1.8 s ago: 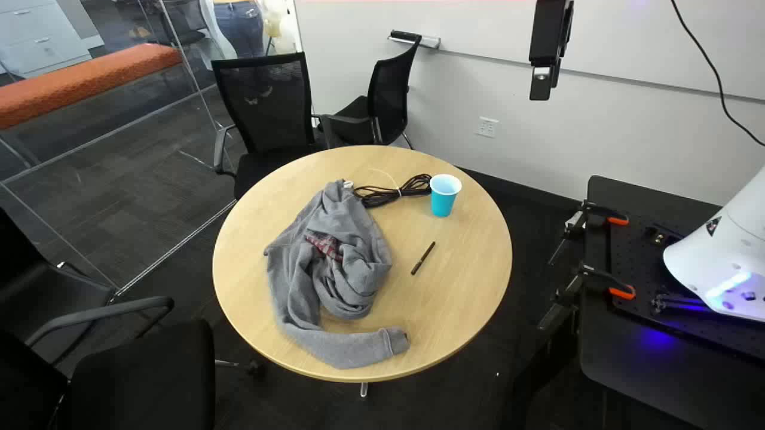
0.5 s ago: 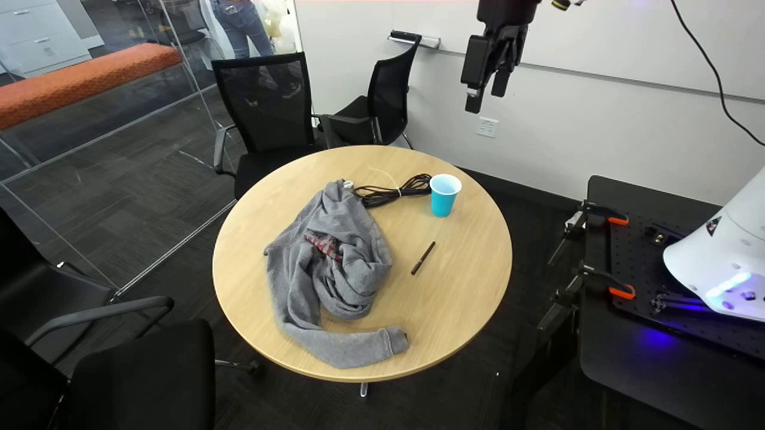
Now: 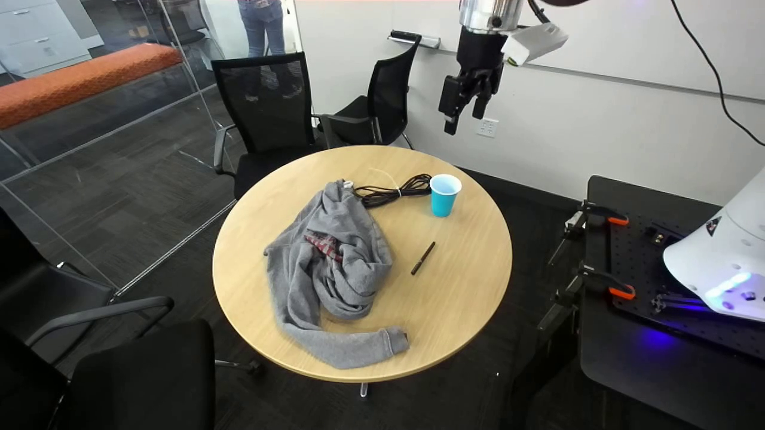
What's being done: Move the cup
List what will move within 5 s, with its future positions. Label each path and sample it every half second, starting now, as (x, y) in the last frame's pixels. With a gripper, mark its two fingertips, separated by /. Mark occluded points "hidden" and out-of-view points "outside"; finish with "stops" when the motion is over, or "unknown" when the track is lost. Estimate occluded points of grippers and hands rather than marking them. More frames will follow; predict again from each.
gripper: (474, 117)/(449, 132) (471, 142)/(448, 157) (477, 147)/(455, 162) (474, 148)/(453, 163) (470, 148)/(450, 164) (456, 158)/(439, 175) (451, 170)/(436, 187) (448, 181)/(434, 196) (443, 190)/(430, 203) (436, 197)/(431, 202) (432, 197)/(432, 198)

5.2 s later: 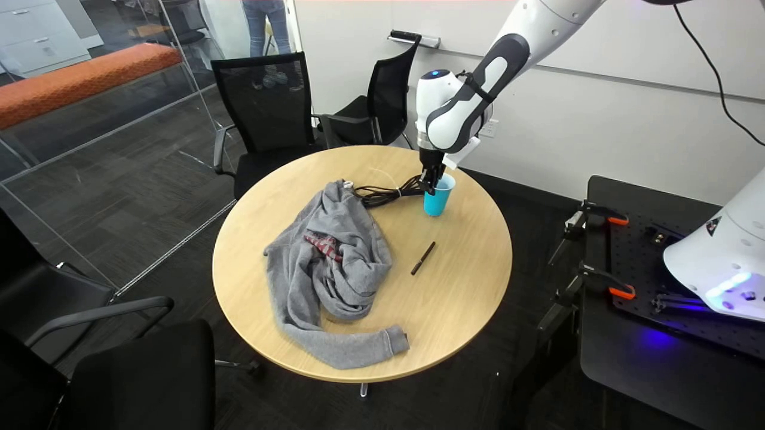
blue plastic cup: (439, 195) (440, 181) (438, 180) (437, 180) (434, 182) (420, 202) (416, 238) (415, 260) (415, 277) (412, 289) (404, 291)
gripper: (432, 193)/(431, 194) (434, 183)/(433, 184) (437, 181)/(437, 182) (435, 187)/(435, 189) (435, 188)/(435, 190) (422, 211)/(423, 213) (423, 249)/(424, 251) (428, 275)/(429, 277) (429, 292)/(430, 294) (419, 296)/(420, 298) (411, 291)/(413, 295)

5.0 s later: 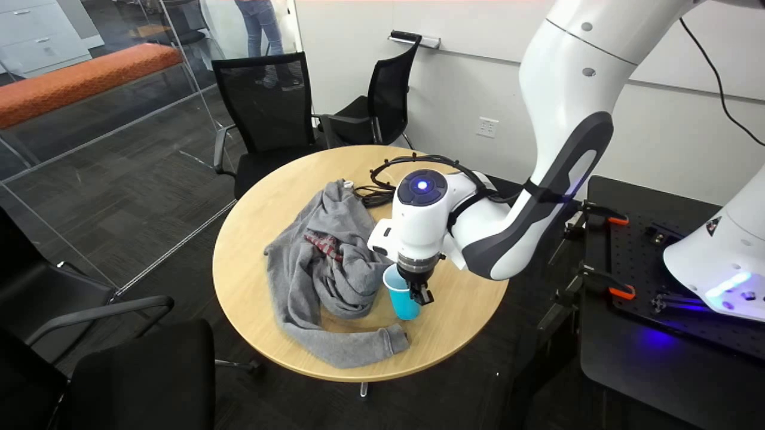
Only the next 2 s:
gripper: (411, 291)/(413, 295) (404, 280)/(414, 303) (403, 265)/(416, 300) (414, 234)/(424, 270) (433, 195)/(435, 230)

